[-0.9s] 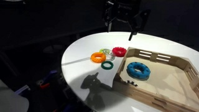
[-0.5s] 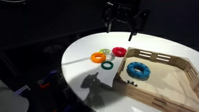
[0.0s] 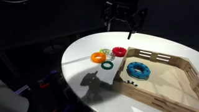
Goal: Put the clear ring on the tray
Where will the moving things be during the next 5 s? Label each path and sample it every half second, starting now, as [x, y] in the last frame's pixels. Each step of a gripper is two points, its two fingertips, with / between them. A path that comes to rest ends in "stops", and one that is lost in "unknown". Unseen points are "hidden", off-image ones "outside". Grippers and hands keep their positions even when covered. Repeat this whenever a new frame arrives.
clear ring: [108, 55] [108, 55] [108, 55] [108, 55] [109, 55] [109, 55] [110, 54] [112, 49] [115, 42] [129, 34] [142, 36]
gripper: [128, 39]/[108, 32] [125, 33]/[107, 28] [118, 37]/[103, 33] [117, 47]/[102, 43] [114, 51]/[100, 47] [111, 52]/[100, 49] [107, 53]/[103, 52] [109, 51]/[105, 50] [112, 41]/[108, 40] [126, 33]/[121, 32] [138, 36]/[133, 35]

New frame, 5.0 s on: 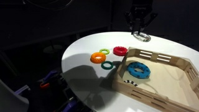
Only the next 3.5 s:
clear ring: [142, 36] [144, 47] [147, 56] [149, 59] [149, 64] [150, 64] [151, 65] [151, 65]
gripper: [138, 36]/[133, 35] [142, 47]/[137, 46] [142, 54]/[137, 52] [146, 56]/[139, 54] [152, 56]/[135, 52] [151, 45]/[130, 40] [141, 29]/[122, 24] [142, 8]/[121, 6]

